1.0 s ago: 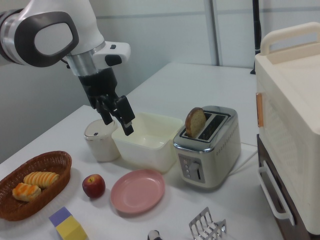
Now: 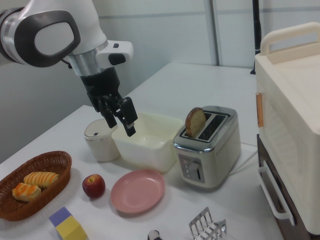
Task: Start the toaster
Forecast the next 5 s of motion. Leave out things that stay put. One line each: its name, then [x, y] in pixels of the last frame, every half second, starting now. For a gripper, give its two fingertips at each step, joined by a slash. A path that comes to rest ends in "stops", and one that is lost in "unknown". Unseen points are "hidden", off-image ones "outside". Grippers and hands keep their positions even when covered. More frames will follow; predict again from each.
gripper: [132, 134]/[114, 126] [136, 134]/[136, 134] [153, 140]/[152, 140] [169, 149]/[168, 149] [181, 154]/[181, 154] [190, 159]/[189, 159] [195, 166]/[195, 166] [196, 169]/[196, 169] [195, 168]/[195, 168] [195, 167]/[194, 167] [193, 170]/[193, 170]

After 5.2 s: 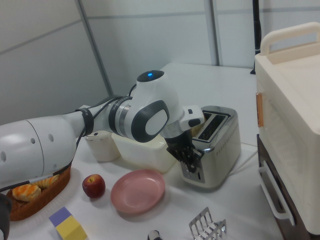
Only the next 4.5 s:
toaster lever: [194, 171] [195, 175] [195, 178] [195, 178] [195, 174] [195, 168] stops
gripper: [194, 171]/[194, 171] [195, 176]/[195, 176] [196, 179]/[196, 179] [196, 179]/[196, 178] [197, 165]/[197, 165] [186, 140]/[185, 140] [162, 141]/[162, 141] [141, 140]/[140, 140] [146, 141]/[137, 137] [151, 139]/[128, 131]

